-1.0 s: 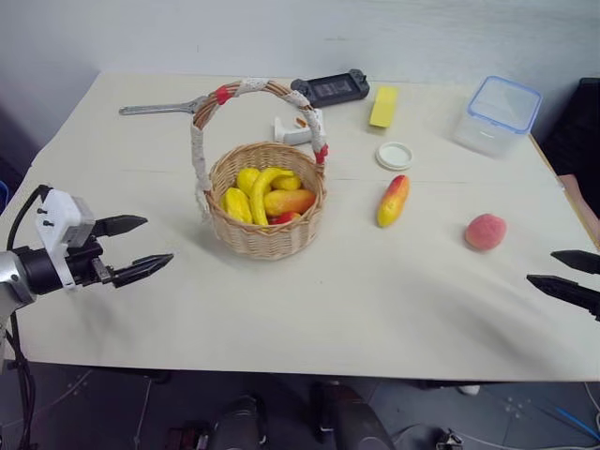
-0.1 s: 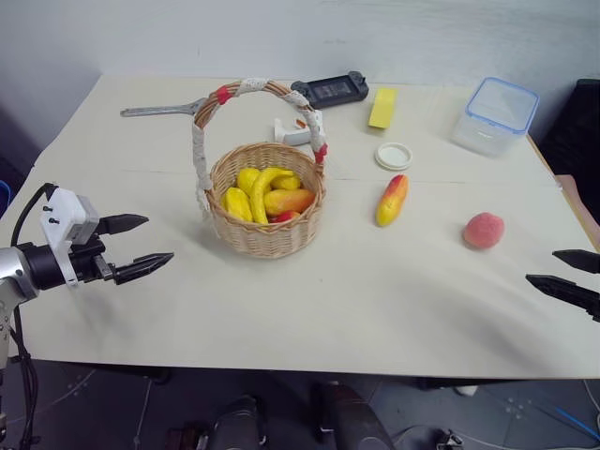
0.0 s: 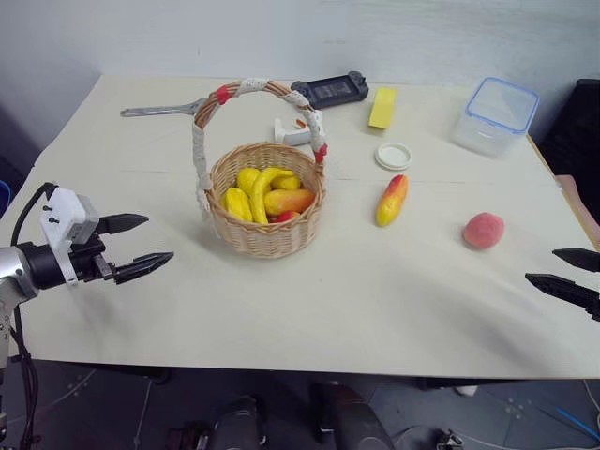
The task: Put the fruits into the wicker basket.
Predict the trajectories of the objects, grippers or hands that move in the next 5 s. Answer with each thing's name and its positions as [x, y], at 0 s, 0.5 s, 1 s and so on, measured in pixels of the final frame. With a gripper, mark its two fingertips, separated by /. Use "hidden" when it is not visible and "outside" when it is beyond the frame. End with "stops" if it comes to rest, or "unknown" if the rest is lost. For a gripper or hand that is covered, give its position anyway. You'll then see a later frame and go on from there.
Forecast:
red-yellow mango: [393, 201] [393, 201] [383, 198] [383, 198] [391, 193] [366, 197] [291, 204] [247, 211] [242, 212] stops
pink peach: [484, 231] [484, 231] hidden [474, 224] [474, 224] [474, 224] [474, 224] [474, 224] [474, 224] [474, 224] [470, 222]
left gripper: [149, 218]/[174, 253] [176, 214]/[196, 251] [266, 181]/[280, 237] [272, 183]/[284, 236] [248, 179]/[265, 230] [225, 174]/[247, 222] [226, 168]/[250, 218] [237, 165]/[260, 216] [269, 170]/[285, 223] [289, 172]/[303, 228] [286, 168]/[301, 221]
right gripper: [524, 275]/[551, 251] [517, 250]/[550, 228] [399, 187]/[435, 177] [364, 199]/[390, 180] [374, 204]/[400, 189] [354, 210]/[380, 191] [285, 202]/[309, 172] [295, 192]/[324, 163] [487, 226]/[533, 220] [466, 214]/[504, 220] [445, 220]/[483, 220]

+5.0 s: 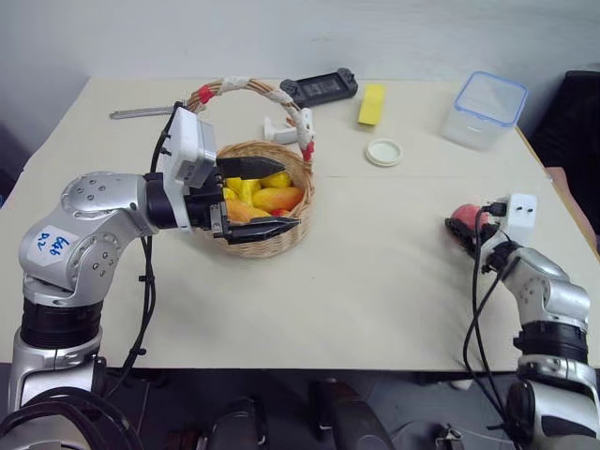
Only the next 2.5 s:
red-yellow mango: [242, 212] [242, 212] [242, 212] [241, 207] [241, 201] [240, 195]
pink peach: [470, 222] [307, 166] [250, 189] [267, 197] [276, 197] [285, 198]
wicker basket: [253, 188] [248, 187] [248, 187] [253, 185] [259, 184] [265, 182]
left gripper: [286, 168]/[301, 221] [202, 161]/[228, 205] [206, 158]/[233, 204] [214, 157]/[240, 203] [223, 156]/[249, 202] [232, 155]/[258, 201]
right gripper: [445, 220]/[483, 220] [282, 181]/[312, 162] [226, 197]/[255, 173] [260, 174]/[284, 157] [286, 164]/[306, 153] [313, 155]/[327, 150]

